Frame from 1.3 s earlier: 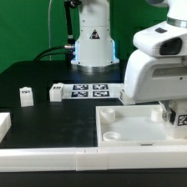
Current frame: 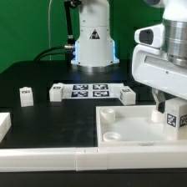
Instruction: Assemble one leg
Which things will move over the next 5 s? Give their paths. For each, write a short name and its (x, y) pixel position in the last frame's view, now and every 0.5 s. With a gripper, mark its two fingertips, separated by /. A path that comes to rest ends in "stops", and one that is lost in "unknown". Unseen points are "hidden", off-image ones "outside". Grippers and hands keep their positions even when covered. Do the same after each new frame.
gripper: (165, 113)/outside (162, 116)/outside (164, 121)/outside (168, 122)/(185, 115) (170, 120)/(184, 117) (169, 118)/(185, 120) (171, 117)/(185, 122) (162, 115)/outside (164, 119)/outside (165, 124)/outside (171, 121)/(183, 116)

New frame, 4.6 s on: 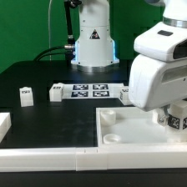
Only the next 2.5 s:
white table leg with tags: (179, 121) (176, 121) (174, 120) (171, 120) (156, 119) (159, 119)
white square tabletop: (138, 129) (137, 127) (136, 126) (135, 124) (125, 123) (128, 125)
gripper: (167, 123)/outside (171, 121)/(183, 116) (170, 118)/(185, 118) (166, 116)/(183, 120) (150, 113)/(164, 121) (143, 110)/(173, 125)

